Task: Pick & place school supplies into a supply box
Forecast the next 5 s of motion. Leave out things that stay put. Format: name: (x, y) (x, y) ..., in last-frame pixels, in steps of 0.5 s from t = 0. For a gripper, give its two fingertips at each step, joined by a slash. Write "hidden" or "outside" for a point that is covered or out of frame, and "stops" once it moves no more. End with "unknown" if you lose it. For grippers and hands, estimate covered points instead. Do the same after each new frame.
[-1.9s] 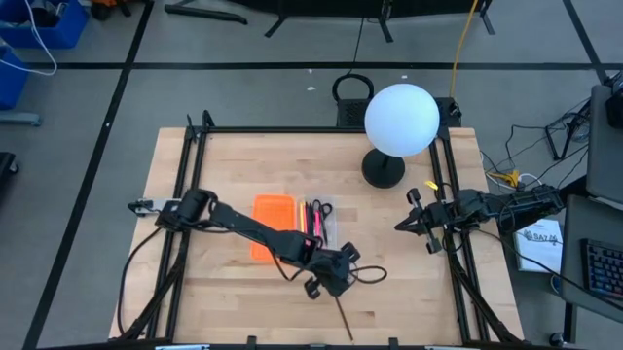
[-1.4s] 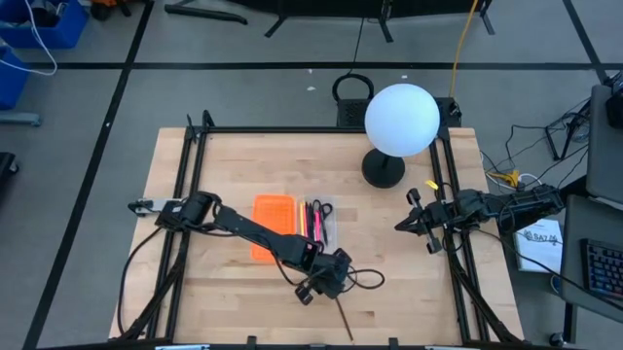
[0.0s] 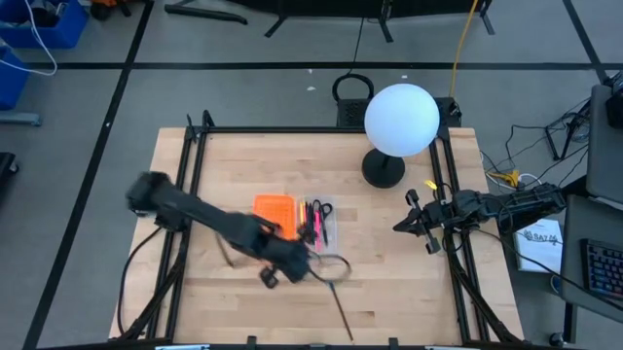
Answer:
brown pencil with blue eraser: (342, 311) (342, 311) (342, 311) (342, 311) (342, 311) (342, 311) (342, 311) (342, 311) (342, 306) (331, 281) (313, 243)
robot's left gripper: (309, 261)/(308, 263) (262, 230)/(262, 230) (248, 223)/(248, 223) (252, 210)/(252, 213) (253, 210)/(253, 212) (252, 209)/(252, 211) (252, 209)/(252, 211) (252, 209)/(252, 211) (252, 209)/(252, 211) (252, 208)/(252, 211) (253, 200)/(253, 203)
robot's right gripper: (395, 227)/(395, 227) (391, 217)/(391, 217) (381, 205)/(381, 205) (344, 232)/(344, 232) (336, 280)/(336, 280) (329, 284)/(338, 280) (327, 290)/(338, 285) (330, 291)/(340, 285) (334, 283)/(335, 283) (317, 282)/(318, 281) (302, 209)/(303, 209)

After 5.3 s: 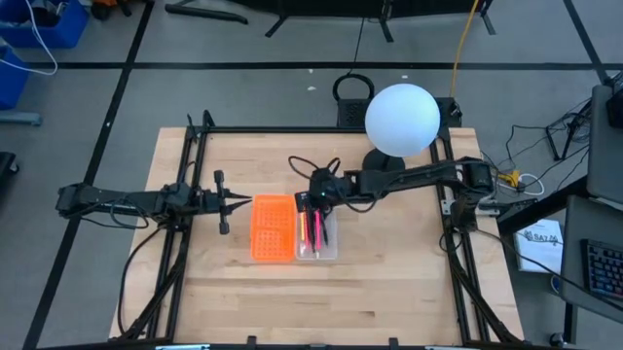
brown pencil with blue eraser: (313, 224) (322, 217) (325, 226) (324, 225) (328, 226) (332, 227) stops
robot's left gripper: (252, 198)/(253, 200) (252, 196)/(252, 198) (252, 196)/(252, 198) (252, 196)/(252, 199) (252, 196)/(252, 199) (252, 196)/(252, 199) (252, 196)/(252, 199) (248, 188)/(249, 191) (249, 185)/(249, 188) (245, 199)/(245, 200) (240, 205)/(240, 205)
robot's right gripper: (302, 203)/(303, 202) (315, 197)/(316, 197) (317, 206)/(318, 206) (313, 204)/(320, 203) (321, 207)/(328, 204) (316, 202)/(322, 198) (313, 202)/(313, 201) (359, 194)/(359, 194) (377, 194)/(377, 194) (386, 199)/(386, 199) (398, 203)/(398, 203)

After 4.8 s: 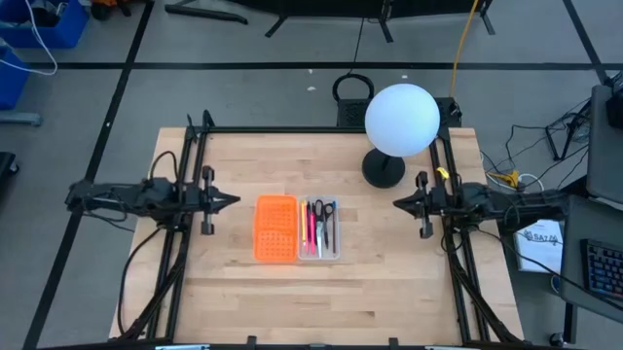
robot's left gripper: (241, 199)/(241, 199) (241, 213)/(241, 213) (244, 217)/(244, 217) stops
robot's right gripper: (395, 201)/(395, 201) (399, 213)/(399, 213) (396, 216)/(396, 216) stops

